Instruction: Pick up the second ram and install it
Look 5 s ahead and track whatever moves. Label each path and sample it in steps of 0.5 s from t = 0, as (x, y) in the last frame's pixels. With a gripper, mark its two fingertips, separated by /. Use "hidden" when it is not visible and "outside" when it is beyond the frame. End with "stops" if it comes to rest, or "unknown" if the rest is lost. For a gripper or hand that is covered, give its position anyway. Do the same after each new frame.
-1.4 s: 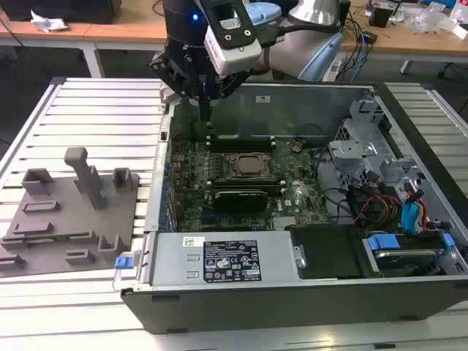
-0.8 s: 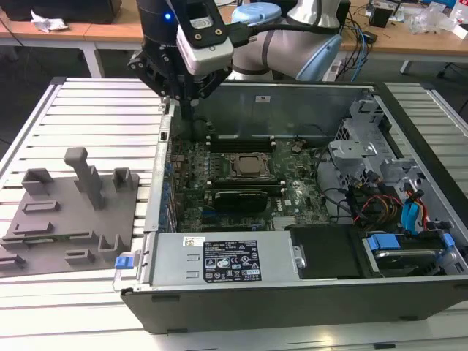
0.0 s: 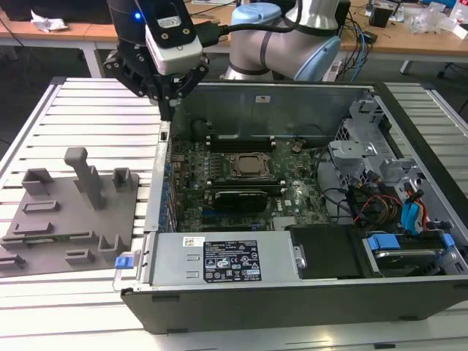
gripper: (152, 137)/(152, 137) (140, 138)/(140, 138) (132, 138)/(131, 138) (115, 140)/(115, 140) (96, 141)/(96, 141) (86, 142)/(85, 142) (75, 143)/(74, 143) (60, 144)/(60, 144) (52, 145)/(51, 145) (40, 146)/(39, 146) (27, 147)/(26, 147)

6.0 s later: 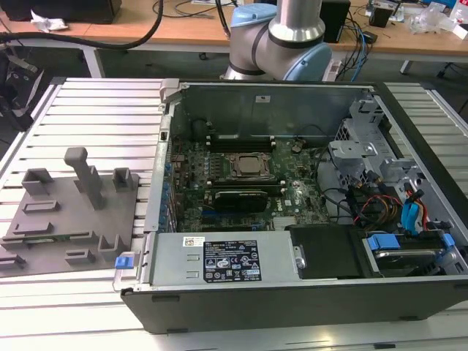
gripper: (10, 160)/(10, 160) (5, 172)/(5, 172) (0, 185)/outside outside stops

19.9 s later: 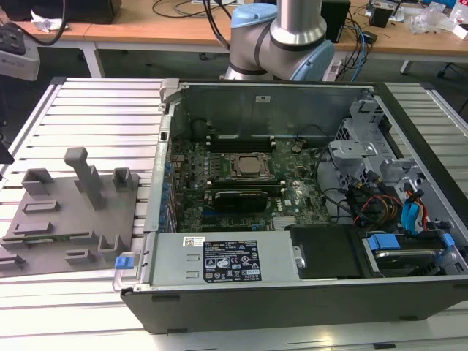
gripper: outside (0, 199)/outside (3, 201)/outside (4, 203)/outside (6, 204)/outside (8, 206)/outside (10, 208)/(2, 226) (11, 210)/(3, 227) (13, 211)/(5, 228) (14, 213)/(6, 230) (20, 219)/(13, 236)

